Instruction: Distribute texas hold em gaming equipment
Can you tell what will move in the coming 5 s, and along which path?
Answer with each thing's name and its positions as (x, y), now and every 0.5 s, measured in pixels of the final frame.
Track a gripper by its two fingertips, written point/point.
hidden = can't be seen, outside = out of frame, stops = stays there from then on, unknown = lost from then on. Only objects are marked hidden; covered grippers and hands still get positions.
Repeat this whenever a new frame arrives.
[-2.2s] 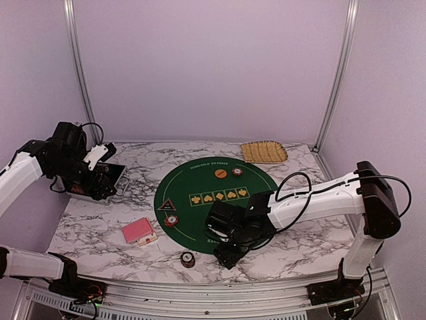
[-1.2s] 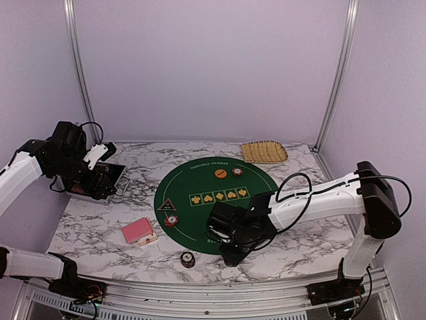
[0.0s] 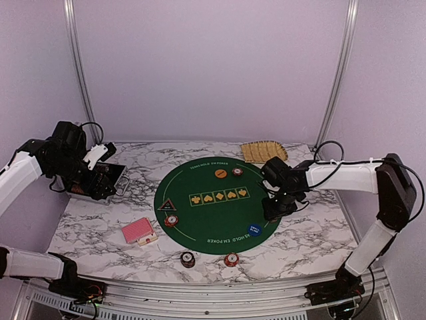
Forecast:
robot's right gripper: (266, 217)/(275, 214) (264, 221)/(273, 219) (262, 221)/(275, 218) (224, 212)/(245, 201) (177, 258)/(198, 236) (177, 265)/(193, 246) (179, 267)/(193, 251) (182, 264)/(190, 253) (182, 260)/(189, 252) (185, 250)/(192, 242) (211, 200)/(220, 196)

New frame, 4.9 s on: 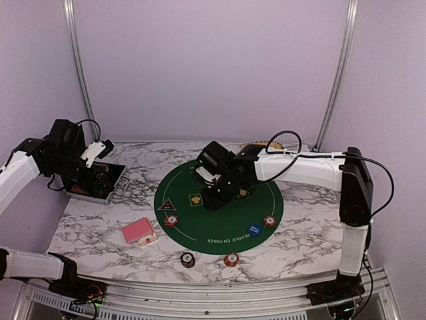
robot's right gripper: (206, 206)/(215, 201) (228, 176)/(236, 173) (225, 178)/(233, 176) (227, 180)/(235, 178) (225, 181)/(236, 178) (225, 182)/(238, 180) (208, 189)/(229, 182) (181, 238)/(203, 219) (174, 263)/(193, 242) (174, 265)/(190, 246) (177, 264)/(191, 247)

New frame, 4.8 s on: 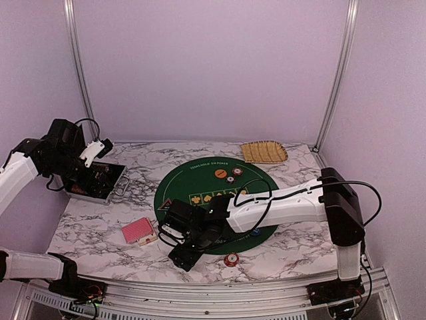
robot's right gripper: (176, 265)/(192, 247) (179, 264)/(191, 249) (181, 263)/(190, 252) (182, 261)/(189, 252) (175, 250)/(182, 242) (175, 234)/(183, 227) (174, 233)/(182, 227) (171, 235)/(182, 226) (173, 236)/(189, 223) (172, 263)/(191, 242) (179, 268)/(195, 249)

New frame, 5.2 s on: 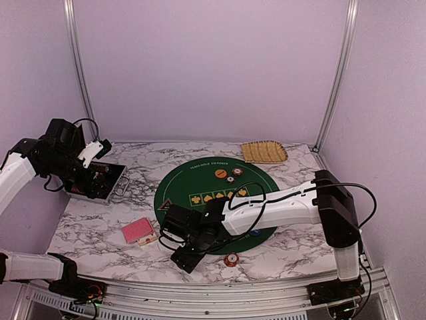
robot's left gripper: (94, 173)/(111, 190) (94, 173)/(111, 190) (95, 173)/(111, 190) (94, 173)/(111, 190) (95, 173)/(111, 190) (94, 177)/(110, 194) (102, 192)/(115, 209) (113, 212)/(122, 233) (120, 221)/(129, 243) (124, 221)/(132, 243) (127, 225)/(133, 247)
robot's right gripper: (180, 267)/(194, 250) (182, 266)/(193, 253) (183, 264)/(192, 254) (184, 263)/(191, 254) (180, 256)/(188, 248) (209, 243)/(218, 236) (228, 244)/(237, 238) (231, 238)/(240, 232) (230, 240)/(244, 232) (226, 236)/(247, 225) (221, 224)/(245, 213)

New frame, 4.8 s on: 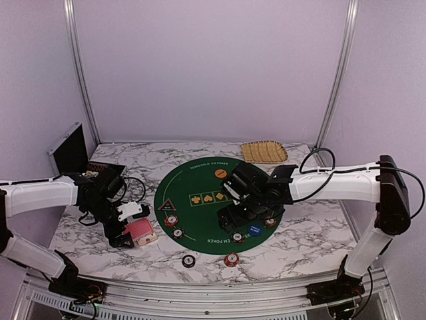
red-backed deck of playing cards: (137, 230) (137, 230) (137, 230) (137, 230) (138, 229) (138, 228) (138, 228) (139, 225) (144, 217) (148, 211) (149, 210)
robot's left gripper: (126, 224)/(133, 246) (129, 222)/(135, 245) (128, 225)/(135, 247) (128, 224)/(135, 246) (128, 225)/(134, 244) (129, 227)/(133, 242) (127, 227)/(132, 242) (129, 224)/(133, 239) (134, 214)/(139, 230) (139, 212)/(143, 227) (141, 209)/(144, 225)
robot's right gripper: (221, 225)/(245, 214) (221, 223)/(246, 213) (220, 222)/(245, 211) (220, 222)/(245, 211) (220, 222)/(245, 211) (219, 221)/(244, 211) (214, 220)/(239, 211) (205, 218)/(229, 212) (185, 213)/(206, 214) (167, 208)/(181, 217) (160, 205)/(169, 217)

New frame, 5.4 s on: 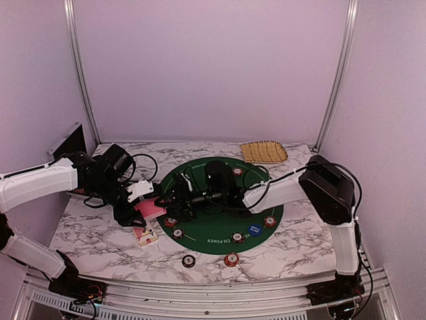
robot's left gripper: (141, 209)/(145, 225) (142, 209)/(146, 225) (141, 202)/(146, 226) (127, 179)/(132, 211) (138, 191)/(143, 220) (142, 199)/(145, 228) (141, 201)/(144, 224) (140, 199)/(144, 228) (141, 201)/(145, 229) (141, 206)/(144, 225) (142, 206)/(144, 225)
robot's right gripper: (156, 203)/(163, 214) (152, 203)/(157, 211) (153, 206)/(155, 208) (154, 208)/(156, 210) (149, 206)/(150, 208) (144, 210)/(146, 212) (144, 209)/(146, 211) (144, 210)/(146, 212) (144, 211)/(146, 213) (145, 209)/(146, 211) (141, 206)/(146, 212)

